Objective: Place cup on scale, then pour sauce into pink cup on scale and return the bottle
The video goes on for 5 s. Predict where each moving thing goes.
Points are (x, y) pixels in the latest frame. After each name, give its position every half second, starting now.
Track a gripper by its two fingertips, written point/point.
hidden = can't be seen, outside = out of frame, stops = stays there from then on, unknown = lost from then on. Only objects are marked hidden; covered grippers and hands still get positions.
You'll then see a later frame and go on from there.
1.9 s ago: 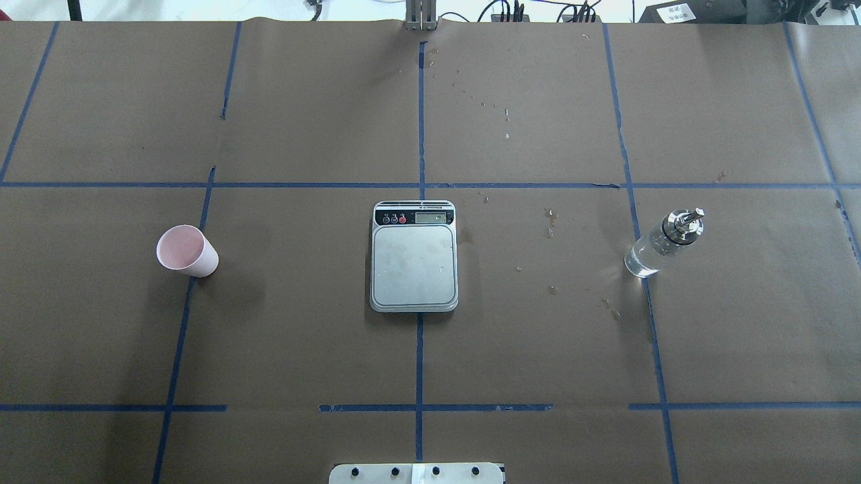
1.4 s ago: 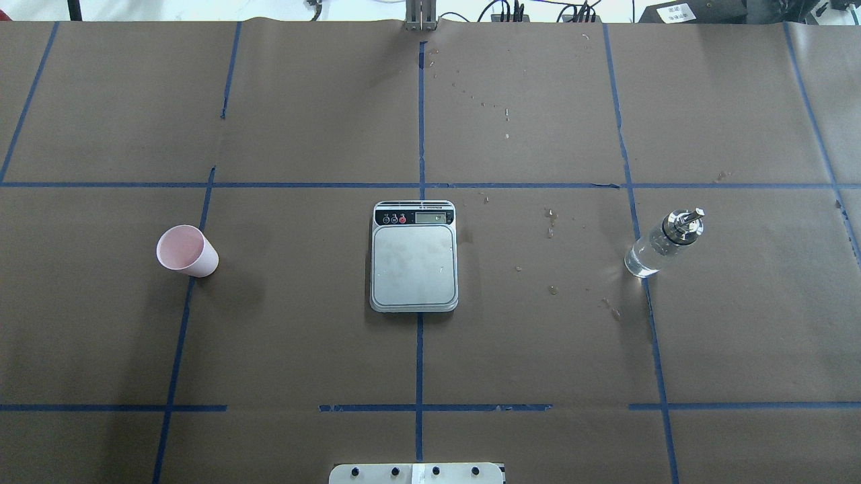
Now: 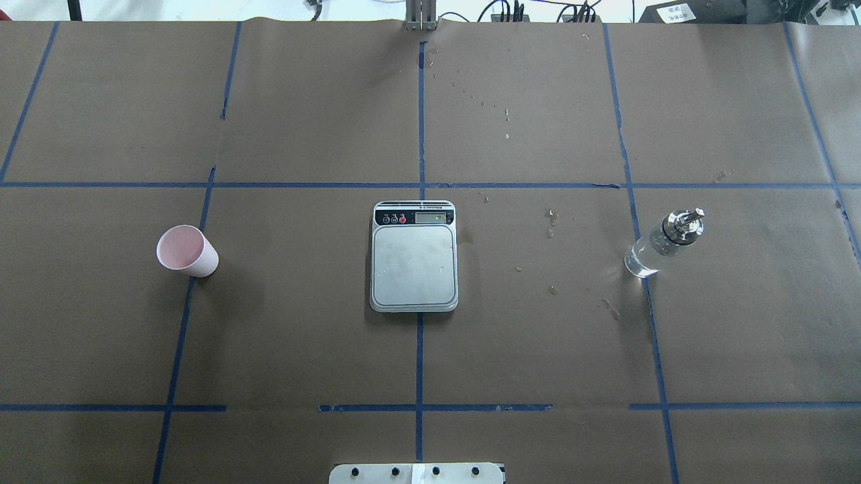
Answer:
pink cup: (187, 251) (187, 251) (187, 251) (187, 251) (188, 251) (206, 242) (269, 232) (366, 227) (409, 242) (422, 251) (420, 252)
robot's left gripper: outside (13, 78)/(50, 107) (93, 162)/(134, 174) (130, 221)/(175, 223) (154, 240)/(183, 241) (179, 238)/(180, 238) (244, 211)/(246, 211) (345, 213)/(347, 213) (392, 238)/(394, 237) (402, 239)/(408, 239) (367, 235)/(415, 235)
robot's right gripper: outside outside (857, 143)/outside (855, 147)/outside (856, 150)/outside stops

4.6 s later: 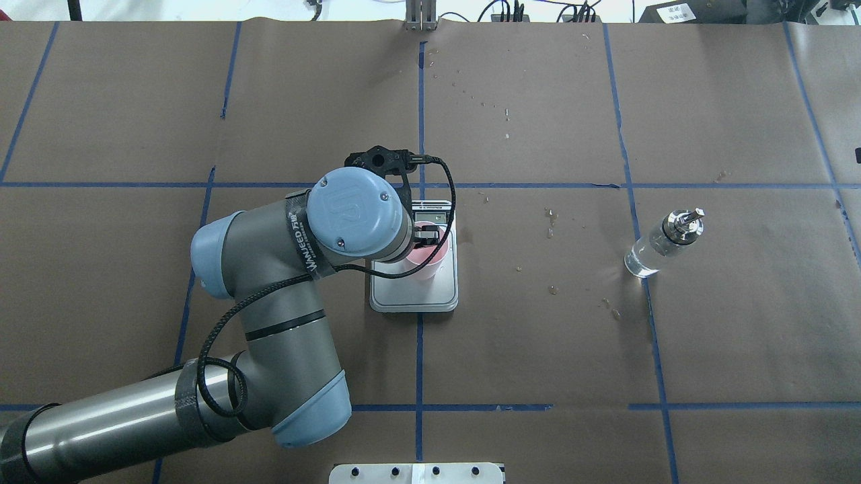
robot's left gripper: (399, 239)/(410, 239) (359, 233)/(410, 234) (201, 175)/(260, 194) outside/(18, 118) outside outside outside outside outside stops
robot's right gripper: (858, 155)/outside (857, 156)/outside (835, 153)/outside (757, 166)/(807, 164) (710, 195)/(768, 193) (665, 241)/(723, 236) (646, 257)/(697, 250) (644, 260)/(693, 252) (639, 258)/(688, 250) (634, 253)/(683, 245) (635, 250)/(682, 242)

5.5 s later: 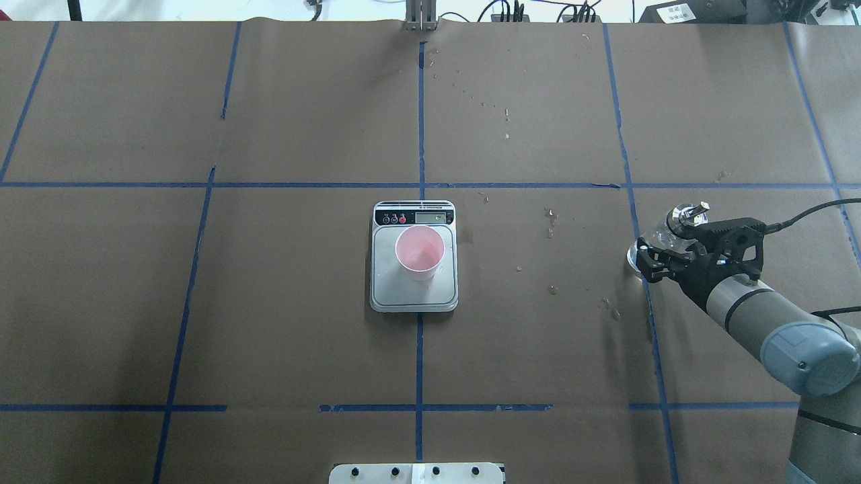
clear glass bottle with metal spout: (665, 239) (662, 219) (651, 195) (592, 195) (556, 198) (518, 200) (511, 195) (515, 184) (518, 179) (521, 175) (523, 172)
robot's right gripper: (640, 239)/(675, 234) (635, 224)/(671, 214) (627, 203)/(664, 189) (589, 193)/(626, 176) (516, 214)/(548, 193) (502, 213)/(524, 189) (514, 202)/(523, 176) (519, 190)/(520, 164) (524, 182)/(518, 156) (529, 178)/(521, 154) (530, 178)/(521, 153)

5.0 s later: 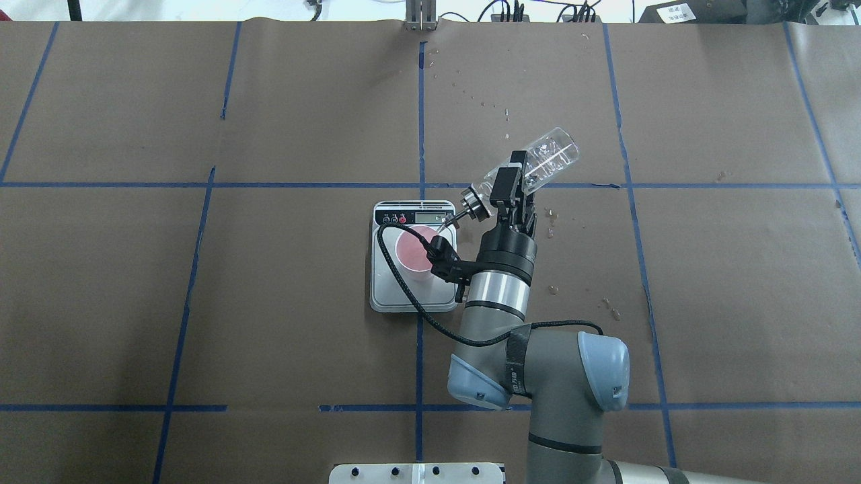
clear glass bottle with metal spout: (523, 172) (523, 172) (523, 172) (521, 171) (513, 175) (501, 185) (496, 195) (510, 199) (559, 210) (613, 227) (632, 237)
robot's right gripper: (530, 178)/(521, 153) (530, 178)/(521, 153) (530, 178)/(521, 153) (530, 178)/(521, 153) (521, 177)/(519, 151) (497, 192)/(514, 166) (483, 203)/(517, 182) (495, 208)/(535, 195) (537, 218)/(577, 212) (590, 230)/(629, 228) (607, 239)/(644, 239)

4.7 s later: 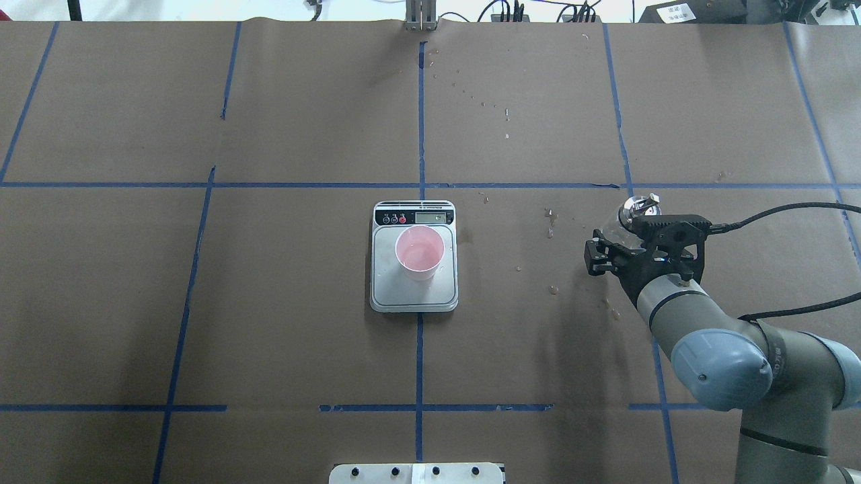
clear glass bottle with metal spout: (624, 233) (636, 240) (638, 242) stops
robot's right gripper: (598, 234)/(636, 233) (612, 242)/(648, 242) (614, 244)/(650, 244) (608, 247)/(658, 246) (608, 247)/(660, 246) (612, 263)/(664, 261) (624, 293)/(677, 287) (655, 302)/(708, 289) (726, 257)/(778, 239) (854, 221)/outside outside

